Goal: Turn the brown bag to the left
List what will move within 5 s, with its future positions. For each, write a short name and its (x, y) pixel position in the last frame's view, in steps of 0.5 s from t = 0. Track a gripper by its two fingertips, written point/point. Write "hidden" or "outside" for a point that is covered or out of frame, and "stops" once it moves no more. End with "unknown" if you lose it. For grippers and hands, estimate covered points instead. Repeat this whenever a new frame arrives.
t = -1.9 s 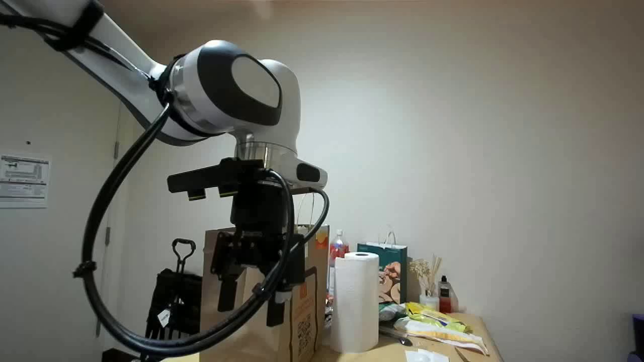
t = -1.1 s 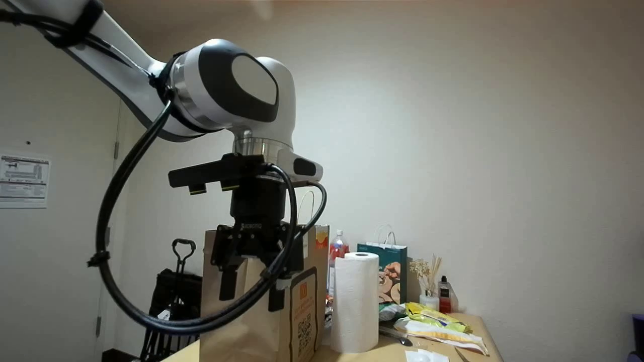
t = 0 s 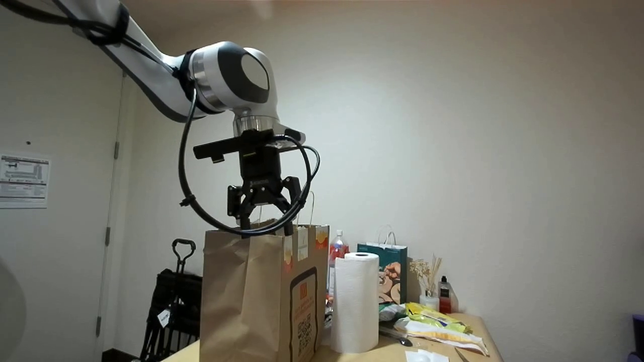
gripper: (288, 234)/(249, 238) (302, 199)/(270, 203) (302, 200)/(270, 204) (296, 199)/(264, 202) (281, 207)/(249, 210) (288, 214)/(256, 216) (303, 231)/(273, 231) (303, 235)/(273, 235) (293, 238)/(278, 238) (271, 230)/(269, 230) (273, 230)/(264, 230)

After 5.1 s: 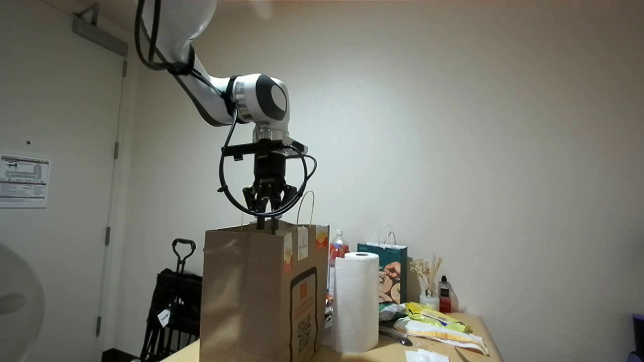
gripper: (274, 229)/(263, 229) (294, 223)/(267, 224) (303, 232)/(273, 233) (299, 246)/(279, 246) (290, 250)/(285, 250) (300, 256)/(300, 256) (312, 257)/(312, 257) (301, 255)/(301, 255) (282, 246)/(282, 246) (293, 251)/(293, 251) (313, 251)/(313, 251)

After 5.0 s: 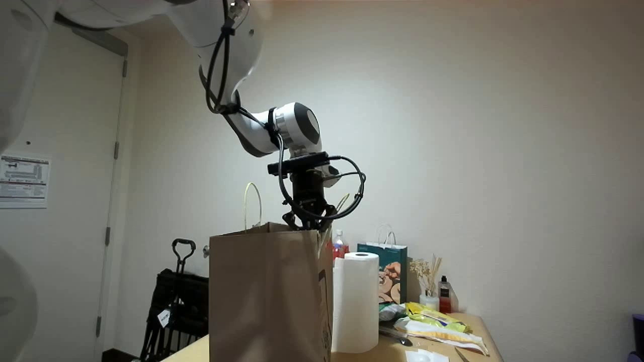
brown paper bag: (272, 300) (276, 300) (298, 300) (306, 301) (313, 301) (315, 301) (314, 300) (317, 299) stops
gripper: (313, 251)/(313, 251) (317, 252)/(316, 253) (321, 255)/(321, 255) (324, 249)/(324, 249) (329, 250)/(329, 250) (331, 255)/(331, 255) (330, 251)/(330, 251) (349, 232)/(349, 233) (356, 233)/(348, 238) (351, 212)/(338, 221) (342, 188)/(324, 200)

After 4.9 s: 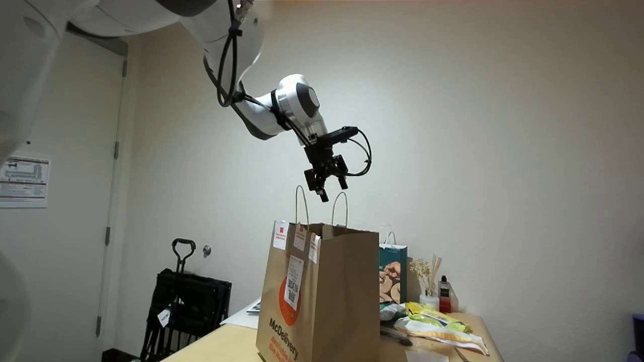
gripper: (345, 189)/(327, 201) (319, 186)/(302, 197) (302, 200)/(283, 210) (300, 204)/(280, 213) (291, 220)/(268, 226) (295, 209)/(274, 216) (283, 198)/(263, 206) (289, 203)/(267, 211) (294, 225)/(269, 230) (287, 236)/(266, 239) (276, 230)/(269, 230)

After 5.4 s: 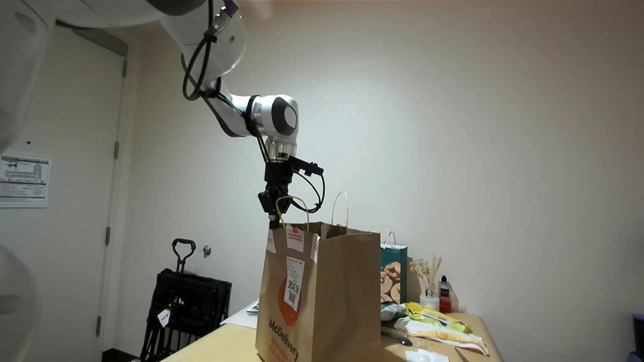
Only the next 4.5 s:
brown paper bag: (320, 299) (320, 299) (320, 299) (320, 299) (317, 299) (310, 300) (303, 300) stops
gripper: (275, 229)/(274, 229) (279, 231)/(269, 232) (282, 237)/(263, 238) (279, 245)/(270, 246) (277, 246)/(277, 246) (267, 246)/(267, 246) (269, 244)/(268, 244) (269, 245)/(265, 244) (276, 229)/(266, 228) (281, 204)/(267, 206)

